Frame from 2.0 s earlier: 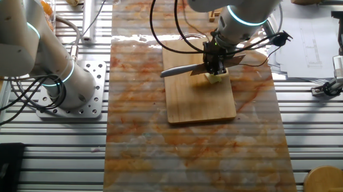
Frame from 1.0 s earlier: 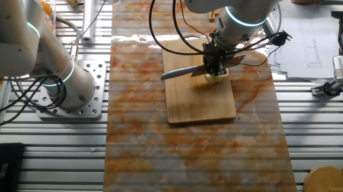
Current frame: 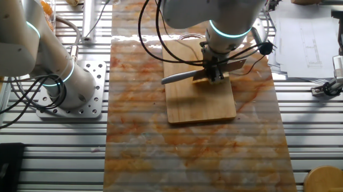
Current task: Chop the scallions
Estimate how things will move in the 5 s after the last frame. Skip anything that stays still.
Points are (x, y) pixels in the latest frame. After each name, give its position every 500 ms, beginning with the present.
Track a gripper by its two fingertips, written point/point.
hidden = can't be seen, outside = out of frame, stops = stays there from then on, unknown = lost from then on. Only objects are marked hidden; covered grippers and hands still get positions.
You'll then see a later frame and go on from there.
steel kitchen knife: (205, 72) (203, 66) (202, 66) (202, 66) (203, 65) (206, 66) (211, 68) (211, 69) (208, 71) (204, 71) (200, 72)
pale green scallion: (213, 75) (214, 75) (214, 75) (214, 75) (214, 75) (214, 75) (214, 76) (212, 77) (205, 79) (201, 80) (201, 80)
gripper: (208, 76)/(208, 76) (206, 70)/(206, 70) (204, 70)/(204, 70) (205, 70)/(205, 70) (205, 70)/(205, 70) (209, 70)/(209, 70) (213, 73)/(213, 73) (214, 72)/(214, 72) (209, 71)/(209, 71) (207, 73)/(207, 74) (203, 75)/(203, 75)

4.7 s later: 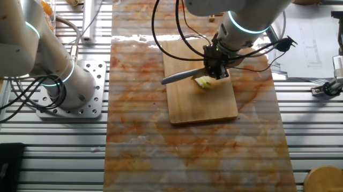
steel kitchen knife: (204, 71) (198, 73) (197, 76) (203, 72) (201, 72) (198, 73) (200, 71) (203, 69) (205, 68) (203, 69) (200, 70)
pale green scallion: (201, 80) (201, 80) (201, 80) (204, 77) (204, 77) (204, 78) (206, 76) (208, 74) stops
gripper: (206, 74)/(206, 74) (200, 75)/(201, 76) (201, 79)/(201, 79) (207, 73)/(207, 74) (204, 75)/(205, 75) (200, 76)/(200, 76) (201, 78)/(201, 78) (208, 75)/(208, 75) (207, 73)/(207, 73) (204, 72)/(204, 72) (202, 73)/(202, 73)

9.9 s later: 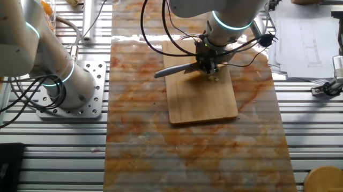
steel kitchen knife: (196, 66) (203, 62) (203, 60) (198, 62) (193, 60) (190, 59) (191, 58) (189, 58) (187, 59) (190, 61) (193, 61)
gripper: (199, 69)/(199, 69) (203, 69)/(203, 69) (205, 64)/(206, 64) (201, 66)/(201, 66) (198, 62)/(198, 62) (192, 62)/(192, 63) (196, 62)/(196, 62) (194, 62)/(194, 62) (190, 63)/(190, 63) (194, 65)/(194, 65) (196, 65)/(196, 65)

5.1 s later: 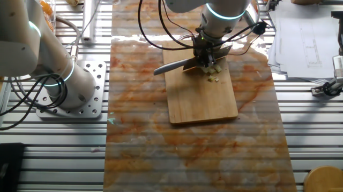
steel kitchen knife: (194, 61) (197, 57) (195, 60) (191, 61) (190, 60) (189, 60) (193, 55) (193, 59) (193, 59) (194, 66) (194, 68)
gripper: (198, 64)/(198, 64) (201, 61)/(201, 61) (198, 65)/(198, 66) (195, 65)/(195, 65) (191, 64)/(192, 64) (193, 63)/(193, 63) (198, 60)/(198, 60) (198, 63)/(198, 63) (197, 63)/(197, 63) (198, 70)/(198, 70) (200, 70)/(200, 71)

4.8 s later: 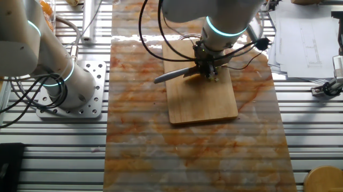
steel kitchen knife: (194, 69) (193, 65) (192, 62) (192, 61) (193, 60) (196, 59) (192, 62) (192, 68) (194, 72) (196, 68) (195, 66)
gripper: (199, 72)/(199, 72) (199, 68)/(199, 69) (195, 65)/(195, 65) (193, 64)/(193, 65) (196, 64)/(196, 64) (201, 61)/(201, 62) (196, 64)/(196, 64) (197, 70)/(197, 70) (199, 73)/(199, 74) (201, 69)/(202, 69) (200, 68)/(200, 68)

